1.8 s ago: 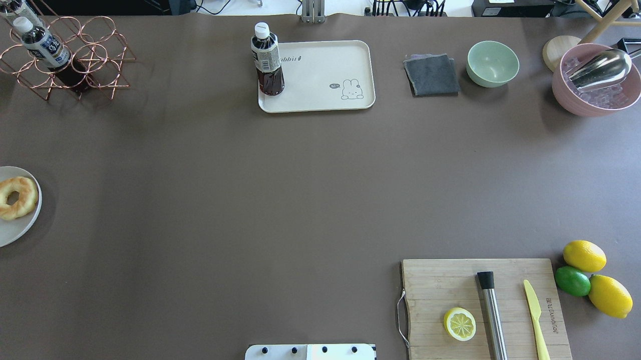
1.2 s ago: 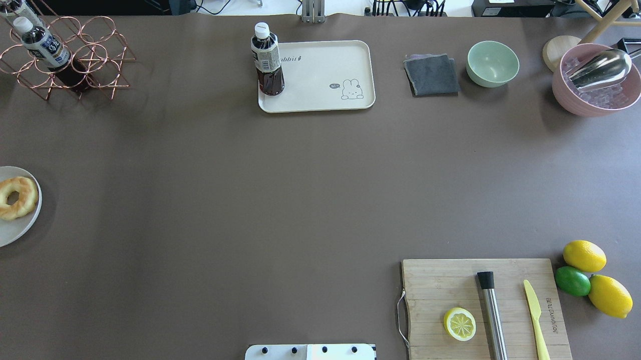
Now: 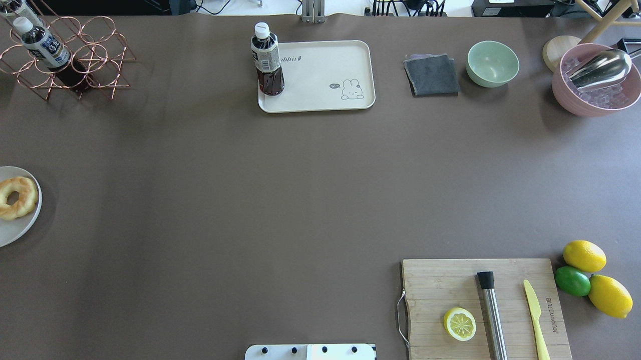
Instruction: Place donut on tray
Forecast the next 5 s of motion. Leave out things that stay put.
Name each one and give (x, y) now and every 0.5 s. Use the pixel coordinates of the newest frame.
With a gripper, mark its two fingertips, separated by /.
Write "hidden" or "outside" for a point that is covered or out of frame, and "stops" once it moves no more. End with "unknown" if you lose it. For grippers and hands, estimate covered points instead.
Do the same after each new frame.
white round plate: (0, 207) (0, 207) (0, 207) (0, 207) (0, 207) (0, 207) (2, 206) (7, 203) (12, 199) (48, 172) (96, 157)
golden donut: (13, 198) (13, 198) (13, 198) (13, 198) (13, 198) (13, 198) (16, 196) (22, 192) (28, 188) (63, 159) (109, 142)
robot's left gripper: outside outside outside outside outside outside outside outside outside (2, 170)/(3, 170) (54, 164)/(55, 163)
robot's right gripper: outside outside outside outside (628, 163)/outside (625, 163)/outside (626, 163)/outside (627, 163)/outside (626, 162)/outside (613, 156)/outside (539, 141)/(573, 143)

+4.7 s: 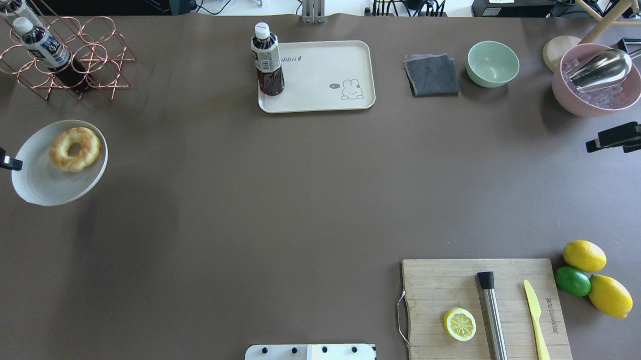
white round plate: (60, 163) (114, 154) (198, 158) (271, 166) (303, 180) (335, 193) (341, 196) stops
golden donut: (75, 149) (126, 139) (202, 143) (269, 150) (300, 164) (331, 178) (338, 181) stops
robot's left gripper: (22, 167)/(22, 167) (74, 162)/(75, 162) (165, 166)/(166, 165) (238, 183)/(239, 183) (286, 211)/(287, 210) (296, 213)/(297, 212) stops
robot's right gripper: (595, 149)/(630, 149) (505, 140)/(539, 145) (419, 158)/(454, 163) (381, 167)/(419, 176) (373, 175)/(411, 187) (376, 184)/(414, 195) (375, 200)/(412, 209) (377, 206)/(403, 214) (383, 211)/(394, 214) (385, 212)/(385, 213) (383, 213)/(384, 214)

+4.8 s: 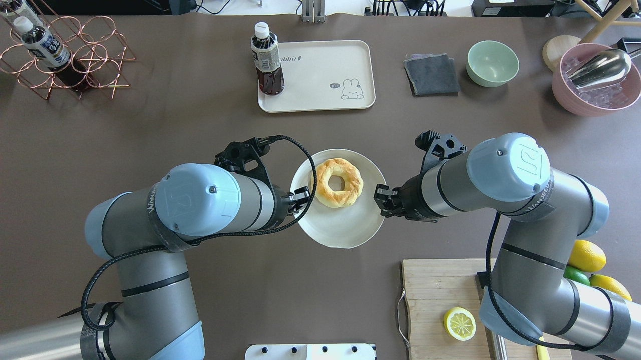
white round plate: (340, 199) (337, 197) (340, 189) (353, 157) (362, 107) (351, 73) (334, 59) (328, 62) (328, 70) stops
golden donut: (337, 183) (335, 178) (339, 170) (356, 139) (369, 94) (360, 63) (345, 50) (337, 55) (335, 63) stops
robot's left gripper: (296, 211)/(297, 211) (283, 216)/(301, 209) (255, 218)/(296, 205) (209, 213)/(251, 203) (130, 194)/(171, 189) (37, 185)/(72, 185) outside/(28, 185) outside/(19, 187) outside/(25, 182) outside/(22, 181) outside
robot's right gripper: (383, 213)/(384, 213) (384, 213)/(385, 214) (386, 211)/(386, 212) (395, 190)/(396, 190) (396, 141)/(397, 142) (372, 103)/(373, 104) (353, 88)/(354, 89) (345, 86)/(346, 89) (343, 73)/(362, 95) (432, 85)/(459, 109) (572, 121)/(608, 135)

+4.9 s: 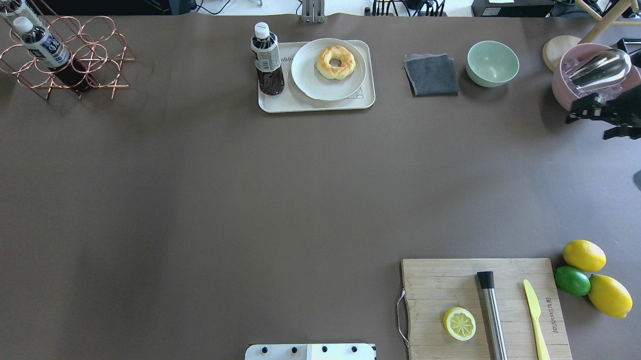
robot's right gripper: (556, 117)/(590, 132) outside outside outside outside outside outside stops

